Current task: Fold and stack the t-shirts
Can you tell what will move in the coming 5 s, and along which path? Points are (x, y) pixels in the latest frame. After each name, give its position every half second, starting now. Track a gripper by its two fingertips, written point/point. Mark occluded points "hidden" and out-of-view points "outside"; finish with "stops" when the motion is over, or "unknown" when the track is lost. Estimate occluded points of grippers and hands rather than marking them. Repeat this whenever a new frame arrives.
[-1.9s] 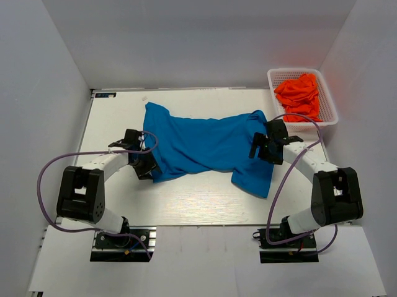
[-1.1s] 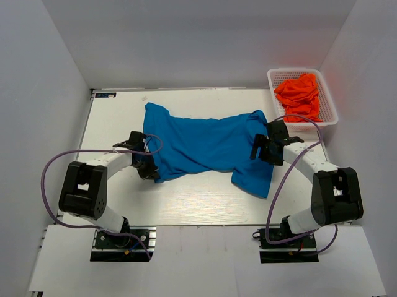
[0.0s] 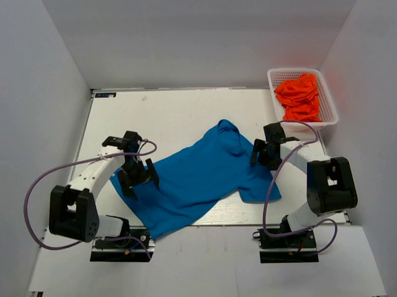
blue t-shirt: (197, 178) (197, 178) (199, 161) (197, 158) (195, 161) (200, 149) (201, 142) stops
robot's left gripper: (139, 199)/(159, 189) (146, 183)/(163, 174) (159, 130)/(175, 123) (130, 169)/(147, 159) (129, 173)/(145, 162) (140, 148)/(156, 139) (131, 144)/(147, 132) (128, 194)/(144, 181) (133, 182)/(147, 169) (141, 170)/(141, 170) (135, 159)/(135, 159)
robot's right gripper: (252, 164)/(268, 168) (237, 148)/(252, 147) (228, 138)/(243, 138) (222, 140)/(237, 137) (216, 149)/(231, 145) (224, 131)/(239, 131) (200, 136)/(211, 125) (187, 156)/(195, 145) (190, 157)/(194, 152) (195, 153)/(195, 153) (196, 142)/(196, 142)

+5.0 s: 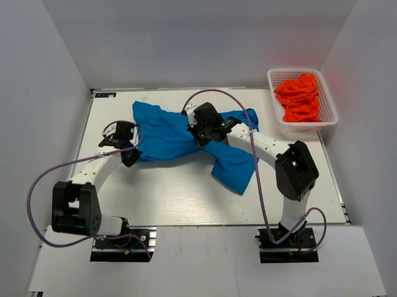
blue t-shirt: (199, 140) (200, 144) (200, 144) (200, 144) (200, 144) (200, 144) (201, 143) (205, 142) (208, 142) stops
robot's left gripper: (136, 161)/(136, 161) (129, 165)/(129, 165) (145, 167)/(148, 165) (158, 171)/(161, 169) (146, 169)/(158, 163) (160, 164)/(161, 164) (163, 153)/(163, 153) (171, 129)/(171, 129) (185, 114)/(185, 114) (166, 139)/(179, 134) (175, 161)/(184, 158)
robot's right gripper: (196, 141)/(196, 141) (208, 135)/(208, 135) (207, 137)/(207, 137) (208, 136)/(208, 136) (210, 136)/(210, 136) (211, 137)/(211, 137) (213, 139)/(213, 139) (222, 131)/(222, 131) (225, 129)/(225, 129) (229, 132)/(229, 132) (222, 126)/(234, 123)

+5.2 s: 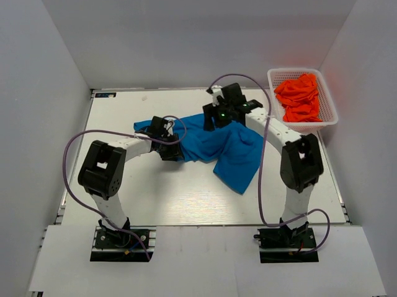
blue t-shirt: (210, 144) (209, 144) (206, 147) (202, 155) (202, 156) (202, 156) (201, 156) (201, 155) (201, 156) (201, 157) (204, 156)
robot's left gripper: (177, 160)/(184, 157) (179, 158)/(179, 158) (166, 165)/(166, 165) (159, 187)/(169, 184) (167, 159)/(184, 155) (181, 159)/(181, 159) (182, 154)/(182, 154) (175, 191)/(176, 191) (167, 212)/(182, 203) (169, 198)/(183, 191) (169, 186)/(169, 186)
robot's right gripper: (204, 129)/(214, 124) (189, 145)/(193, 143) (197, 147)/(197, 147) (197, 155)/(201, 153) (208, 144)/(217, 139) (222, 140)/(232, 137) (230, 144)/(236, 143) (239, 153)/(247, 153) (244, 159)/(257, 160) (248, 178)/(262, 180) (248, 184)/(248, 184)

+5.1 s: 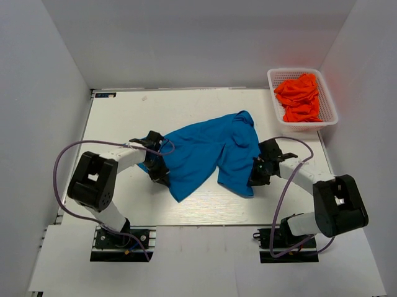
blue t-shirt: (205, 156) (211, 149) (215, 147) (215, 147) (215, 147) (217, 134) (219, 119) (224, 118) (232, 138) (227, 159) (211, 160)
robot's left gripper: (168, 184)/(168, 184) (150, 152)/(150, 152) (142, 158)/(160, 150) (150, 172)/(164, 164) (160, 168)/(160, 168) (162, 160)/(162, 160) (150, 105)/(150, 105) (105, 70)/(105, 70) (66, 89)/(66, 89) (104, 89)/(104, 89) (142, 116)/(142, 116)
robot's right gripper: (249, 184)/(249, 184) (270, 180)/(270, 180) (270, 161)/(279, 164) (272, 162)/(287, 168) (274, 172)/(288, 179) (273, 173)/(273, 173) (303, 96)/(303, 96) (361, 54)/(361, 54) outside (365, 62)/(365, 62) (273, 90)/(273, 90)

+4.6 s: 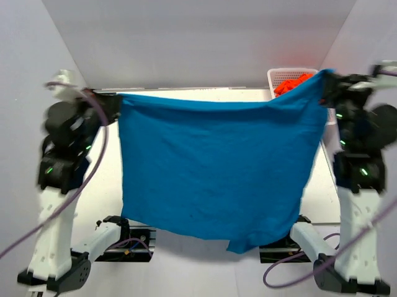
blue t-shirt: (217, 164) (209, 158) (205, 146) (204, 145) (204, 145) (198, 146) (191, 147) (189, 146) (189, 145) stops
robot's left gripper: (121, 95)/(121, 95) (144, 114)/(144, 114) (140, 97)/(151, 85) (139, 96)/(152, 83) (158, 121)/(171, 111) (141, 127)/(155, 117) (134, 128)/(149, 120) (129, 129)/(145, 121) (129, 127)/(145, 120) (130, 111)/(146, 104) (132, 110)/(146, 103)
robot's right gripper: (326, 70)/(326, 70) (265, 89)/(265, 89) (237, 81)/(252, 81) (233, 77)/(251, 75) (245, 133)/(263, 136) (246, 133)/(264, 136) (232, 131)/(248, 134) (234, 129)/(249, 134) (237, 132)/(253, 138) (224, 107)/(239, 108) (227, 106)/(241, 110)

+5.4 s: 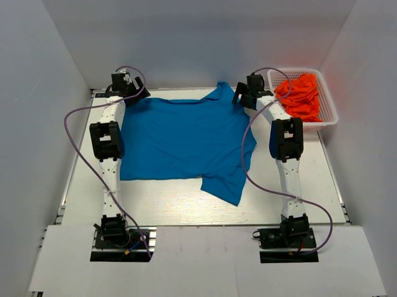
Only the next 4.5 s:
robot's left gripper: (137, 102)/(150, 95) (117, 104)/(132, 92) (111, 186)/(122, 169) (116, 180)/(119, 173) (119, 172)/(119, 172) (120, 174)/(120, 174) (122, 182)/(122, 182) (121, 177)/(121, 177) (118, 149)/(118, 149) (117, 141)/(125, 125)
robot's right gripper: (234, 102)/(249, 107) (231, 102)/(249, 102) (240, 166)/(258, 169) (241, 180)/(259, 184) (231, 198)/(247, 202) (233, 205)/(233, 205) (237, 205)/(237, 205) (234, 183)/(234, 183) (236, 132)/(236, 132) (230, 109)/(242, 113)

